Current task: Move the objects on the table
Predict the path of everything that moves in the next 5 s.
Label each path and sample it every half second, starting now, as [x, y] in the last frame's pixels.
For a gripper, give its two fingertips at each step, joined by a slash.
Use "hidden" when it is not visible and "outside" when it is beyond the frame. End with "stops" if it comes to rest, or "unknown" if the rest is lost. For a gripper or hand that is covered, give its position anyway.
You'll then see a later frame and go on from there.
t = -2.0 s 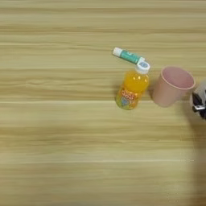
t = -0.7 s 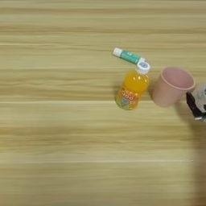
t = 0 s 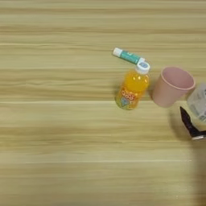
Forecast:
orange juice bottle: [133, 87] [133, 87] [133, 87] [133, 87] [133, 87] [124, 87] [115, 87] [106, 87] [104, 87] [102, 87] [99, 87]
black robot gripper: [181, 107]/[204, 95] [159, 118]/[188, 104] [142, 120]/[171, 106] [127, 116]/[155, 103] [112, 112]/[139, 101] [102, 108]/[129, 98] [92, 104]/[119, 95] [82, 100]/[109, 92] [83, 102]/[110, 93] [84, 103]/[111, 95] [85, 105]/[112, 97]

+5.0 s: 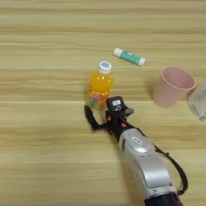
pink plastic cup: [173, 86] [173, 86] [173, 86] [173, 86] [173, 86] [173, 86] [173, 86] [171, 85] [170, 84] [165, 84] [154, 85]
black robot gripper: [85, 105]/[112, 97] [99, 112]/[127, 105] [114, 116]/[143, 111] [128, 110]/[159, 107] [142, 104]/[175, 102] [148, 100]/[180, 99] [149, 94]/[179, 93] [149, 93]/[177, 92] [150, 92]/[174, 91] [145, 92]/[168, 91] [135, 93]/[158, 91]

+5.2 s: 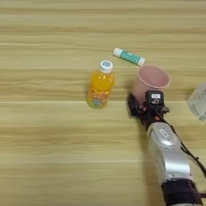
pink plastic cup: [150, 85] [138, 86] [135, 86] stops
black robot gripper: [131, 93]/[154, 92] [119, 95]/[142, 92] [115, 95]/[141, 93] [111, 98]/[143, 96] [117, 106]/[150, 104] [133, 115]/[168, 113] [157, 113]/[193, 112] [173, 99]/[204, 98] [181, 96]/[204, 93] [180, 96]/[204, 91] [176, 97]/[204, 92]

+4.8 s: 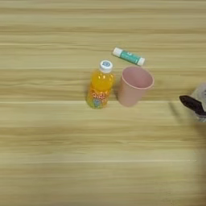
clear tape roll: [204, 102] [204, 104] [197, 101] [183, 94] [179, 93] [181, 96] [184, 99] stops
black robot gripper: [180, 97]/[204, 91] [172, 98]/[201, 93] [158, 95]/[188, 91] [147, 93]/[174, 87] [145, 93]/[171, 85] [149, 95]/[175, 87] [154, 96]/[180, 89] [149, 103]/[176, 93] [135, 111]/[162, 97] [114, 129]/[138, 112] [101, 134]/[124, 117]

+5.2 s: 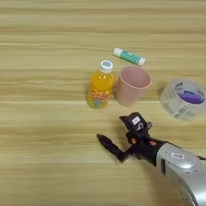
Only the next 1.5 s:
orange juice bottle: [101, 85] [101, 85] [97, 83] [97, 83]
black robot gripper: [97, 135]/[119, 117] [86, 124]/[108, 108] [81, 115]/[104, 100] [83, 105]/[106, 93]

